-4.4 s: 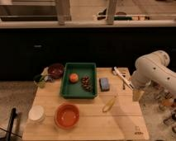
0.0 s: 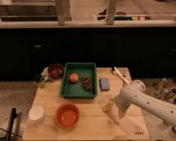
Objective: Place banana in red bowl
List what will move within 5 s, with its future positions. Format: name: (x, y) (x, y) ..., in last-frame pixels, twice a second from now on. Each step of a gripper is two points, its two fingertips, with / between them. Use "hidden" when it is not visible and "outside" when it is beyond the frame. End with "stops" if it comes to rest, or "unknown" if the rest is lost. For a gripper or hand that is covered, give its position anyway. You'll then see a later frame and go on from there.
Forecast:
yellow banana: (109, 105) (109, 105) (109, 105) (108, 105) (107, 105) (106, 105) (105, 106) (104, 106) (103, 106) (102, 106) (101, 107)
robot's right gripper: (121, 119)/(110, 101) (119, 117)/(107, 101) (118, 116)/(106, 100) (118, 117)/(106, 101) (118, 116)/(107, 102) (114, 111)/(111, 107) (115, 111)/(114, 110) (114, 110)/(113, 109) (113, 109)/(112, 108) (109, 108)/(108, 107) (106, 107)/(105, 106)

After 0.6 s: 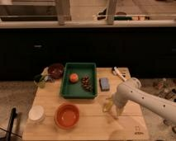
yellow banana: (109, 105) (108, 105) (107, 105) (106, 105) (105, 106) (104, 106) (104, 106) (103, 106) (102, 106) (101, 107) (100, 107)
robot's right gripper: (119, 117)/(107, 100) (118, 116)/(106, 101) (118, 117)/(106, 101) (117, 115)/(107, 103) (114, 110)/(112, 108) (115, 111)/(114, 110) (114, 110)/(113, 109) (112, 109)/(111, 108) (108, 107)/(107, 107) (105, 107)/(104, 106) (101, 107)/(100, 106)

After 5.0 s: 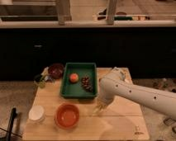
yellow banana: (100, 107) (96, 107) (93, 108) (90, 108) (87, 109) (84, 109) (81, 110) (78, 110) (75, 110) (72, 111) (69, 111)
robot's right gripper: (101, 107)/(100, 106) (98, 107)/(97, 106) (94, 107)/(93, 106) (89, 107)/(88, 106) (86, 107)/(85, 106) (83, 107)/(82, 107) (79, 108)/(78, 108) (75, 109)/(74, 109) (73, 111)/(71, 110) (70, 111)/(69, 111) (69, 111)/(68, 112)

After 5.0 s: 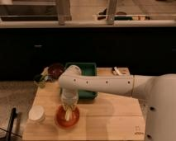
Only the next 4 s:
robot's right gripper: (69, 111)/(68, 112) (70, 110)/(68, 110) (71, 108)/(70, 109) (71, 108)/(70, 109) (71, 108)/(70, 108) (72, 109)/(71, 109) (75, 109)/(66, 111) (78, 108)/(58, 113) (77, 108)/(57, 113)

